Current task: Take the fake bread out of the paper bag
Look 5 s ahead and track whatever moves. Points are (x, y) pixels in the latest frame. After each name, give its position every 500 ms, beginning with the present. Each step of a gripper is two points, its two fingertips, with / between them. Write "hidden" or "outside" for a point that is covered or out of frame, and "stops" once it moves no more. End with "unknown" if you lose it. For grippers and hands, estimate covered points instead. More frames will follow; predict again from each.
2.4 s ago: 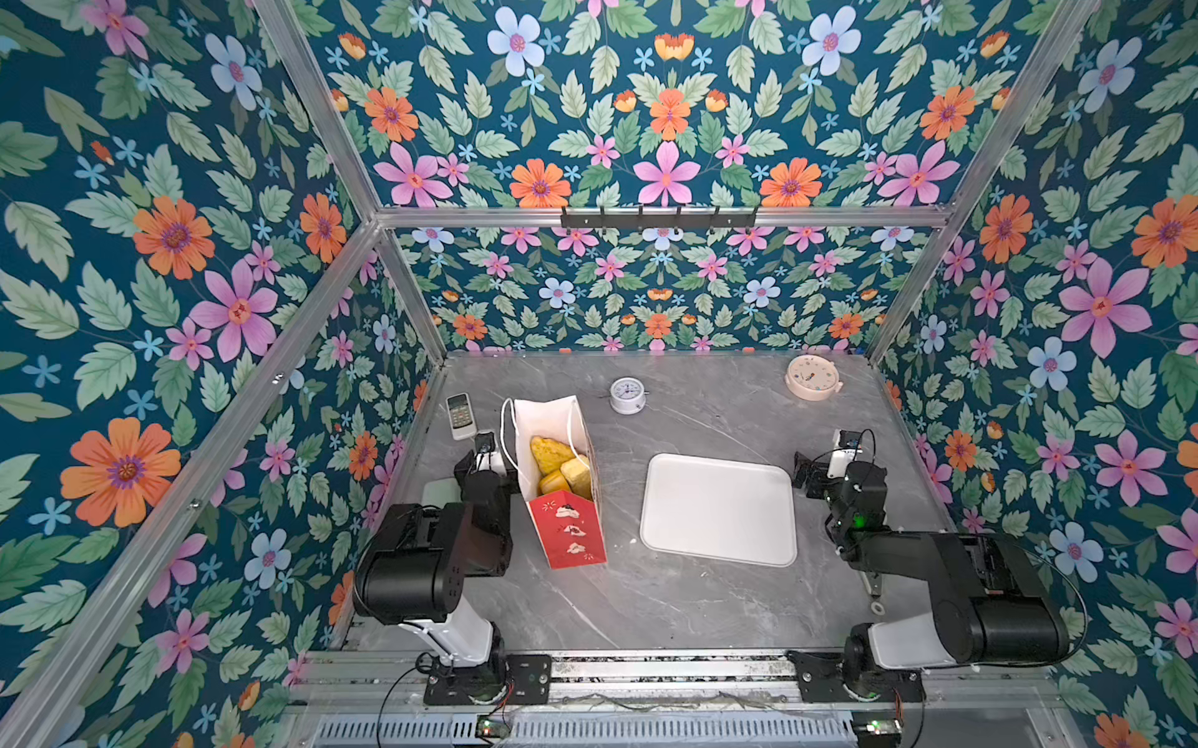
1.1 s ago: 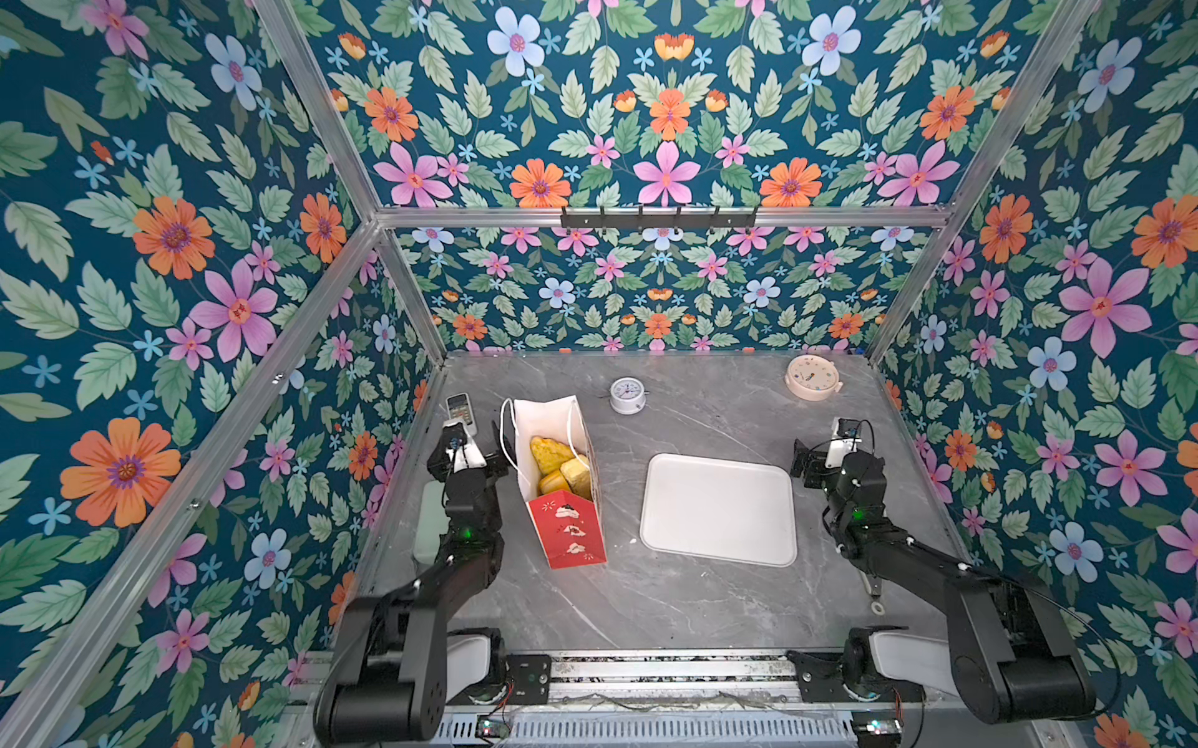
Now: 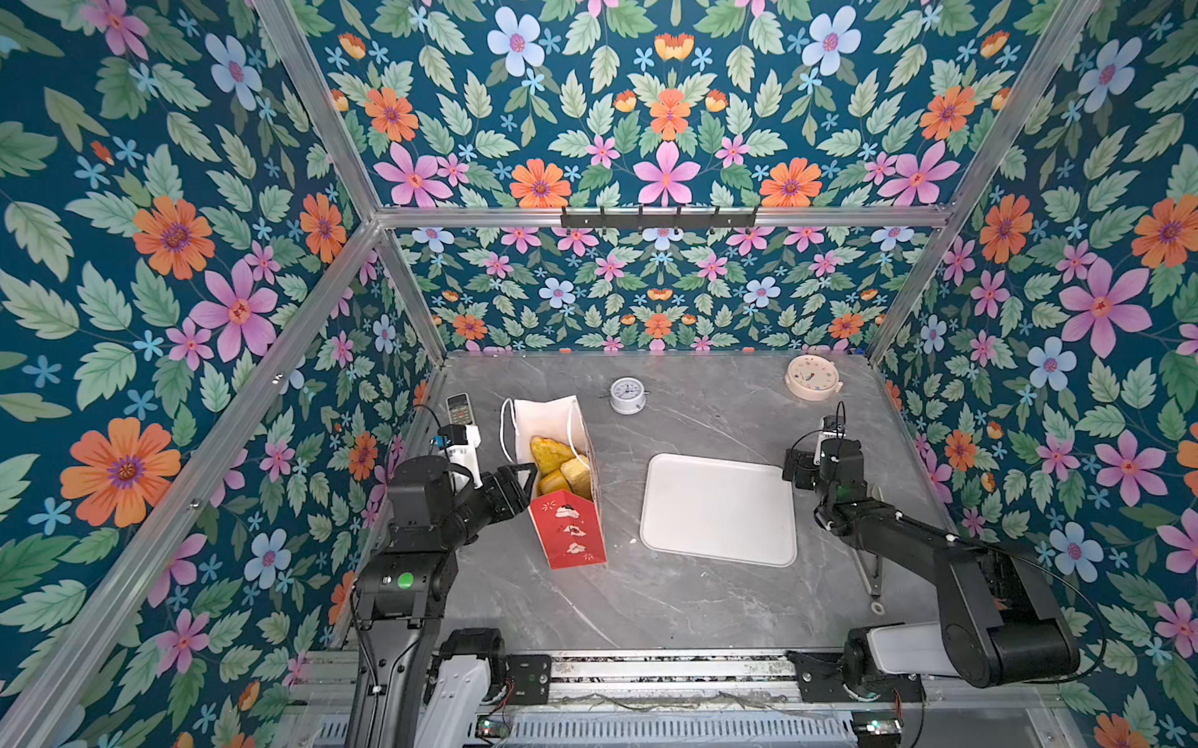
red and white paper bag: (558, 481) (558, 481) (549, 453) (563, 420) (557, 389) (568, 409) (567, 424) (597, 458) (608, 464) stops
triangular yellow fake bread: (548, 453) (547, 453) (544, 426) (568, 395) (566, 367) (584, 392) (589, 403) (618, 434) (625, 443) (629, 438) (635, 442)
ring-shaped fake bread: (554, 484) (553, 484) (537, 459) (554, 427) (545, 401) (558, 422) (563, 421) (588, 452) (602, 454) (606, 451) (612, 455)
small striped fake bread roll: (577, 475) (575, 475) (563, 456) (579, 424) (569, 402) (583, 426) hidden (608, 462) hidden hidden hidden
robot's left gripper: (515, 474)/(539, 466) (519, 457)/(531, 453) (524, 421)/(524, 421) (540, 373)/(540, 373) (541, 350)/(541, 350) (556, 366)/(556, 366) (571, 391)/(571, 391) (605, 416)/(605, 416) (615, 438)/(615, 438) (623, 430)/(623, 430) (628, 435)/(628, 435)
robot's right gripper: (791, 452)/(837, 458) (792, 453)/(838, 459) (792, 454)/(839, 460) (793, 454)/(839, 461) (792, 453)/(838, 460) (792, 453)/(838, 460) (791, 455)/(836, 461) (767, 449)/(812, 446) (792, 457)/(840, 464) (824, 501)/(872, 521) (827, 513)/(861, 527)

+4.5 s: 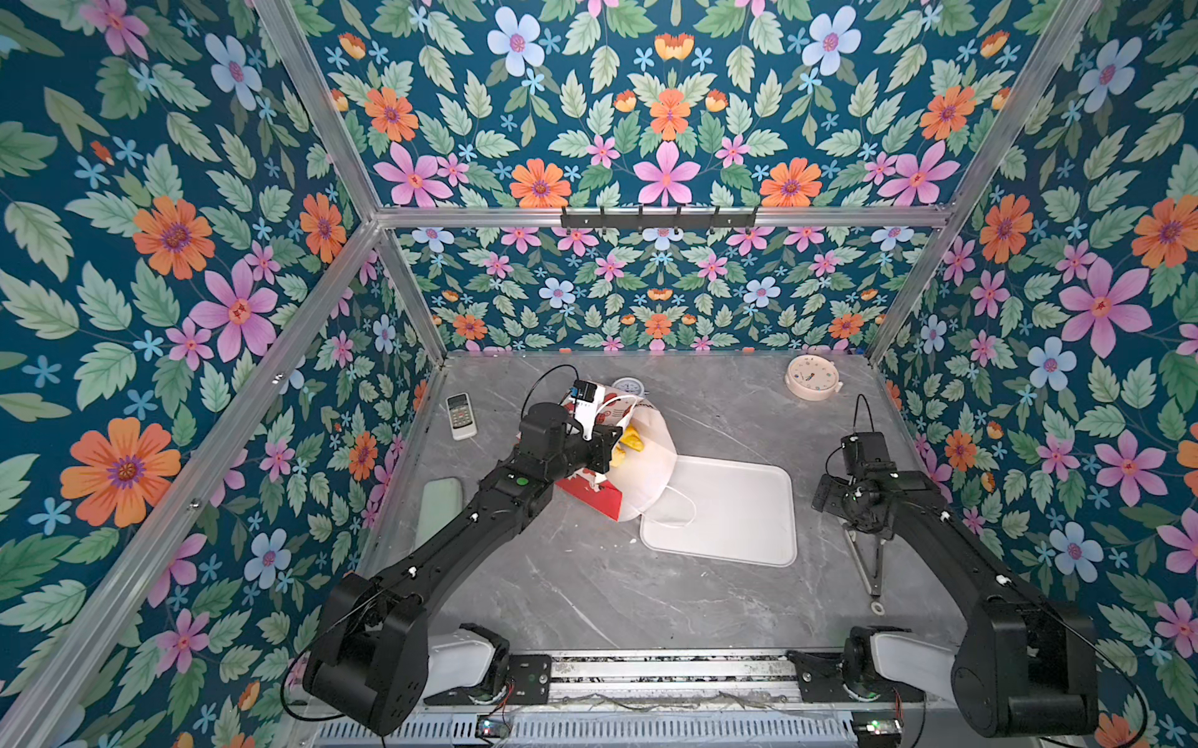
metal tongs with cream tips: (865, 550) (863, 548) (856, 539) (850, 521) (841, 499) (841, 499) (841, 499) (841, 499) (841, 499) (825, 487) (708, 502)
robot's right gripper: (824, 502)/(871, 521) (829, 513)/(859, 526) (835, 516)/(842, 518) (840, 489)/(843, 490) (811, 467)/(835, 468) (813, 481)/(861, 493) (821, 510)/(863, 523) (820, 513)/(848, 523) (825, 519)/(843, 526) (819, 504)/(826, 506) (712, 522)/(718, 518)

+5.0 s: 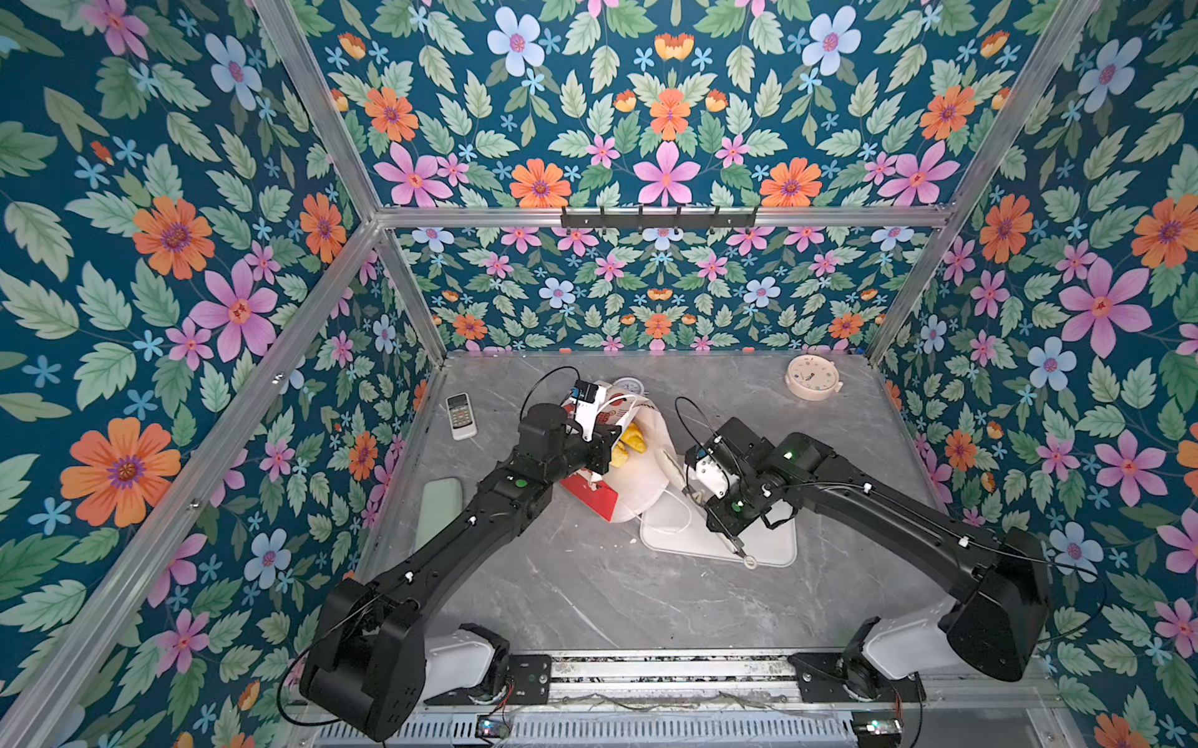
metal tongs with cream tips: (700, 503) (687, 494) (676, 476) (674, 473) (673, 470) (672, 467) (690, 473) (721, 491) (771, 512) (804, 537) (797, 548)
triangular yellow fake bread: (631, 436) (629, 436) (631, 436) (635, 440) (636, 441) (637, 437) (639, 433) (652, 443) (706, 446) (752, 470) (756, 486)
robot's right gripper: (711, 526)/(717, 521) (699, 520)/(704, 514) (694, 501)/(701, 494) (693, 500)/(704, 490) (693, 500)/(705, 488) (690, 492)/(701, 482) (704, 492)/(709, 486) (731, 516)/(738, 510) (783, 537)/(791, 533) (818, 560)/(828, 557) (807, 573)/(816, 569)

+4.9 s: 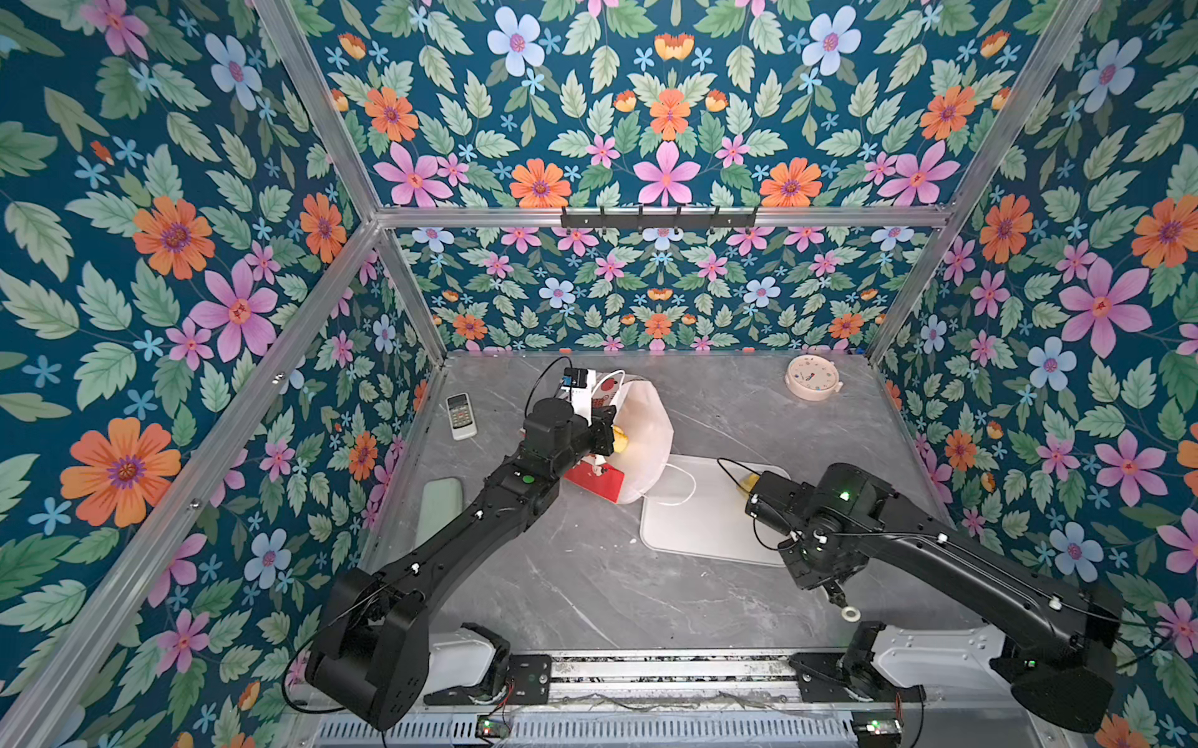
metal tongs with cream tips: (801, 548) (771, 552) (753, 553) (738, 554) (736, 544) (736, 528) (743, 522) (756, 525) (766, 529) (722, 518) (679, 502)
triangular yellow fake bread: (758, 486) (739, 486) (727, 487) (717, 488) (717, 485) (722, 484) hidden hidden (747, 522) hidden hidden
robot's right gripper: (811, 573)/(821, 569) (779, 576)/(788, 571) (752, 582)/(760, 577) (738, 583)/(752, 576) (732, 578)/(748, 571) (721, 550)/(737, 542) (714, 523)/(729, 517) (742, 538)/(757, 533) (764, 542)/(779, 537) (722, 525)/(733, 518) (670, 520)/(683, 508)

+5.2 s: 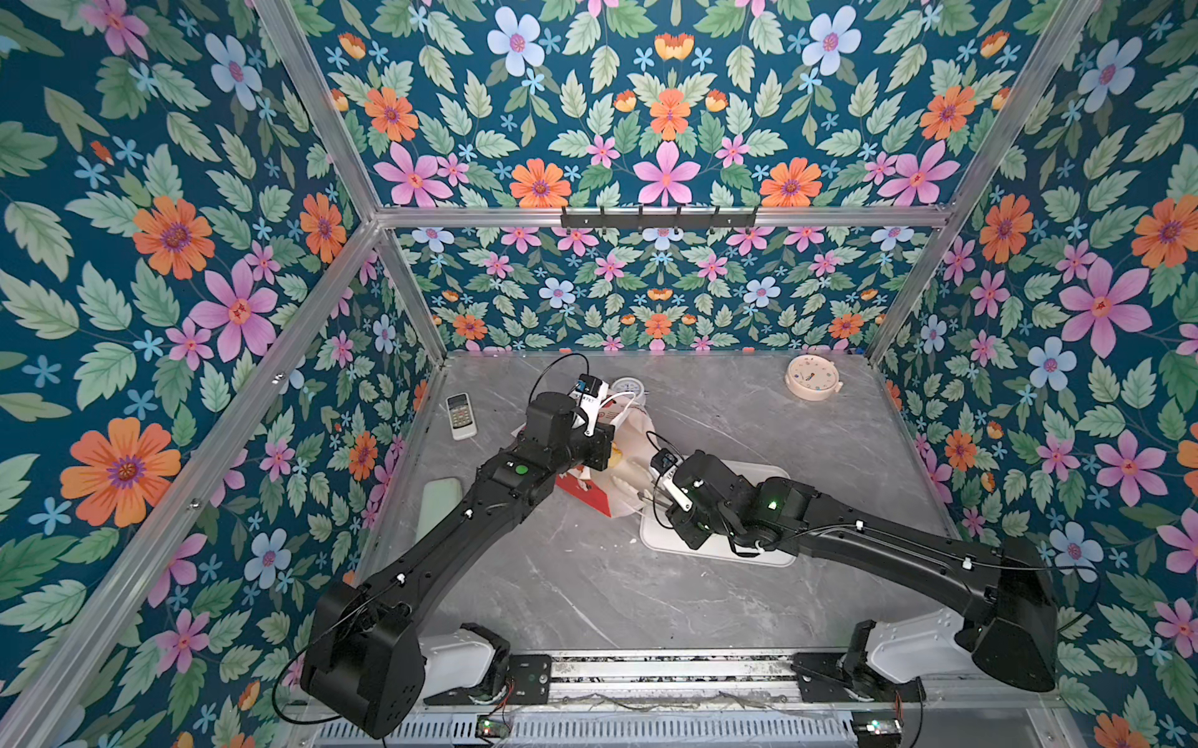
metal tongs with cream tips: (666, 496) (648, 487) (636, 486) (634, 486) (643, 491) (675, 501) (718, 510) (751, 525) (755, 529) (757, 525) (737, 518)
ring-shaped fake bread: (603, 454) hidden hidden hidden (603, 466) (619, 467) (657, 466) (704, 481) (712, 496) stops
robot's right gripper: (669, 514)/(682, 502) (653, 500)/(665, 486) (639, 499)/(653, 486) (628, 499)/(642, 490) (635, 498)/(645, 491) (667, 509)/(677, 502) (718, 526)/(728, 519) (754, 546)/(766, 542) (755, 549)/(770, 547) (758, 547)/(775, 545) (732, 527)/(745, 522)

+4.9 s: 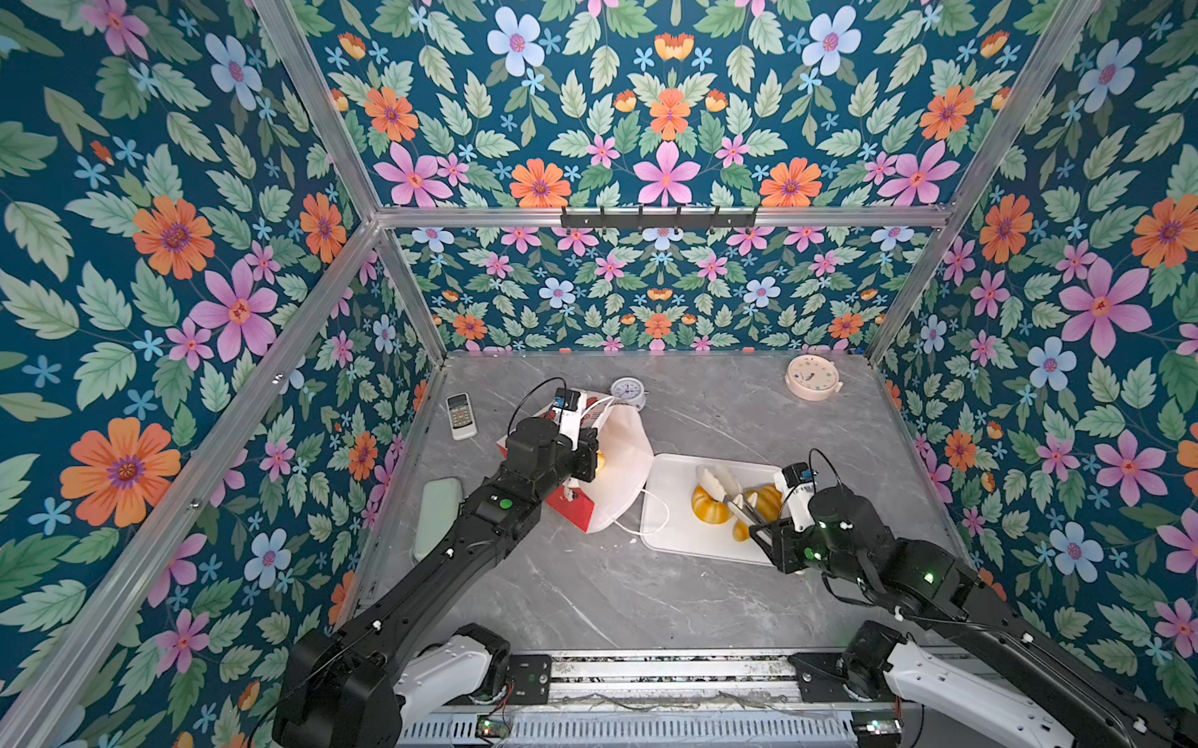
metal tongs with cream tips: (752, 518) (674, 516) (652, 488) (642, 481) (635, 483) (651, 488) (693, 496) (724, 503) (735, 508) (721, 497) (728, 499)
small striped fake bread roll: (595, 460) (595, 460) (597, 460) hidden hidden hidden hidden (658, 457) (694, 470) (678, 464) (681, 466)
robot's right gripper: (749, 531)/(763, 528) (674, 530)/(684, 519) (651, 500)/(664, 486) (647, 491)/(660, 480) (640, 494)/(648, 488) (647, 496)/(654, 489) (690, 506)/(698, 498) (758, 521)/(767, 512) (751, 527)/(761, 520) (732, 515)/(742, 508) (736, 520)/(746, 512)

